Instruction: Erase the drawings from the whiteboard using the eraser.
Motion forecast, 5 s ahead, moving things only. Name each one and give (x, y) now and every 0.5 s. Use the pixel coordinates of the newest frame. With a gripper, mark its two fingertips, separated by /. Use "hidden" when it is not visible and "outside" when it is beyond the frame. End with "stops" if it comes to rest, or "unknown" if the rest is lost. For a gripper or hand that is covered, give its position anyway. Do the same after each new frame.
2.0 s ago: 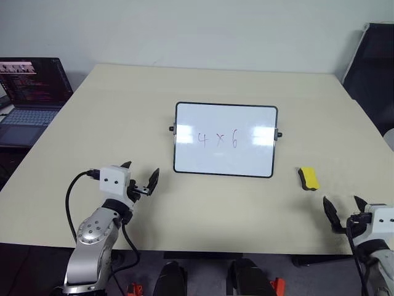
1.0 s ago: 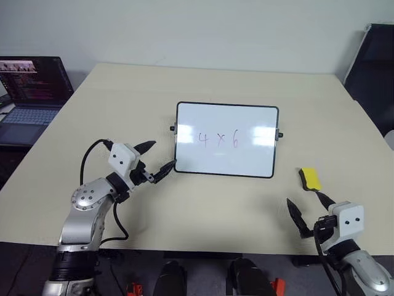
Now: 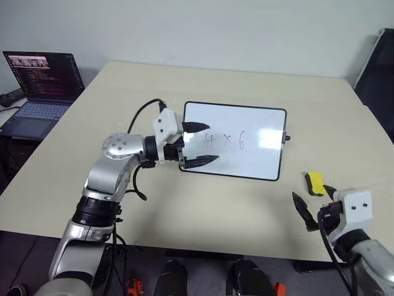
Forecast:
yellow and black eraser: (316, 184) (319, 184) (317, 183) (316, 181) (311, 179) (265, 154) (249, 138) (245, 139) (246, 135) (247, 134) (244, 153)
left gripper: (210, 127)/(219, 157) (240, 144)/(237, 178) (241, 146)/(238, 180) (233, 148)/(232, 180) (212, 151)/(222, 178) (199, 138)/(215, 162) (195, 141)/(211, 165) (200, 139)/(215, 164) (198, 146)/(211, 171) (193, 149)/(207, 173) (194, 148)/(207, 173)
right gripper: (292, 191)/(323, 185) (301, 172)/(331, 171) (305, 176)/(324, 175) (304, 174)/(321, 173) (298, 173)/(317, 173) (252, 149)/(270, 147) (238, 136)/(254, 131) (236, 139)/(250, 133) (239, 137)/(252, 129) (241, 139)/(252, 128) (240, 158)/(248, 147)

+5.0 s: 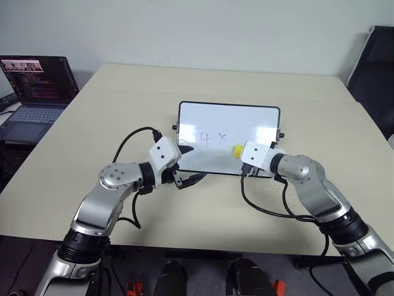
yellow and black eraser: (244, 153) (253, 141) (255, 160) (248, 161) (229, 140) (232, 139) (235, 139) (237, 135) (242, 146) (242, 166) (237, 171)
left gripper: (194, 148)/(207, 173) (183, 146)/(199, 170) (158, 140)/(178, 158) (158, 133)/(178, 149) (169, 139)/(187, 158) (172, 141)/(190, 160) (175, 142)/(192, 162) (176, 143)/(192, 163) (159, 141)/(178, 157) (154, 133)/(174, 148) (153, 135)/(173, 150)
right gripper: (240, 158)/(248, 147) (244, 142)/(257, 133) (239, 157)/(257, 152) (233, 155)/(251, 153) (217, 141)/(232, 132) (223, 142)/(235, 132) (228, 144)/(238, 133) (230, 140)/(240, 129) (229, 146)/(244, 138) (227, 163)/(243, 158) (223, 168)/(238, 163)

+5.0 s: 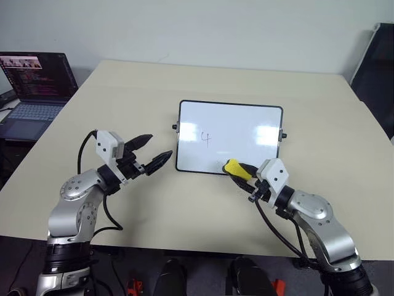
yellow and black eraser: (237, 171) (229, 140) (212, 145) (213, 148) (212, 147) (210, 135) (219, 141) (255, 149) (297, 175) (303, 175) (309, 175)
left gripper: (153, 135)/(173, 150) (166, 140)/(183, 158) (171, 145)/(188, 164) (172, 147)/(189, 167) (172, 148)/(189, 168) (172, 149)/(189, 169) (173, 149)/(190, 169) (178, 144)/(195, 165) (228, 142)/(233, 172) (232, 146)/(237, 176) (235, 150)/(240, 180)
right gripper: (223, 168)/(238, 163) (217, 141)/(232, 131) (206, 150)/(213, 138) (209, 154)/(213, 141) (208, 153)/(213, 140) (206, 140)/(212, 128) (213, 147)/(221, 134) (242, 146)/(259, 142) (287, 168)/(306, 171) (292, 163)/(315, 165) (297, 158)/(323, 159)

